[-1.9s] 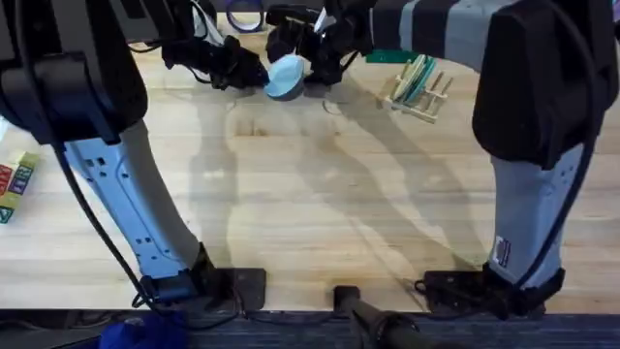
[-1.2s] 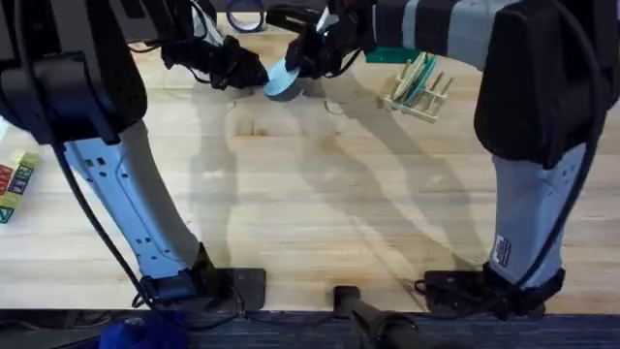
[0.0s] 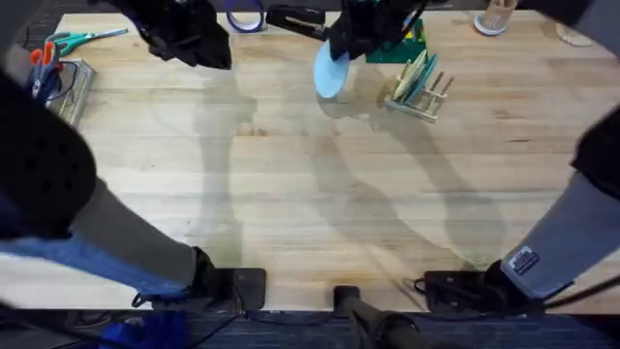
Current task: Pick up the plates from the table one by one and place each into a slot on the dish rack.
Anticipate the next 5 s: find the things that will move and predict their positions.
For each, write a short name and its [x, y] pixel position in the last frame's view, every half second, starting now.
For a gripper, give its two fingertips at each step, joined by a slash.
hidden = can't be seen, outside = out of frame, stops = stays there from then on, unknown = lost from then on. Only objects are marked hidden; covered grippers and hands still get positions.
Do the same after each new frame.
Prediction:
light blue plate: [331, 68] [365, 46] [398, 41] [411, 34] [418, 35] [451, 44] [470, 55] [467, 61] [460, 65] [455, 68] [451, 69]
robot's left gripper: [226, 62]/[226, 62] [189, 61]/[189, 61] [148, 65]/[148, 65] [99, 67]/[176, 62] stops
robot's right gripper: [339, 56]/[339, 56] [372, 29]/[372, 29] [411, 23]/[411, 23] [420, 15]/[421, 15] [423, 15]/[423, 15] [471, 22]/[471, 22] [501, 42]/[501, 42] [496, 40]/[496, 40] [482, 45]/[482, 45] [479, 43]/[479, 43] [471, 51]/[471, 51]

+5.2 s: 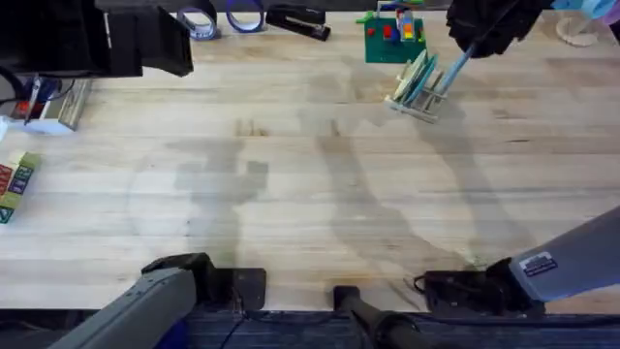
light blue plate: [455, 68] [451, 67] [440, 73] [439, 74] [438, 75] [437, 76] [431, 83] stops
robot's right gripper: [475, 49]/[475, 49] [474, 45]/[474, 45] [456, 55]/[456, 55] [454, 55]/[454, 55] [452, 59]/[452, 59] [452, 59]/[452, 59] [448, 65]/[448, 65] [445, 68]/[446, 68] [443, 69]/[449, 71] [442, 65]/[457, 68] [465, 36]/[481, 41]

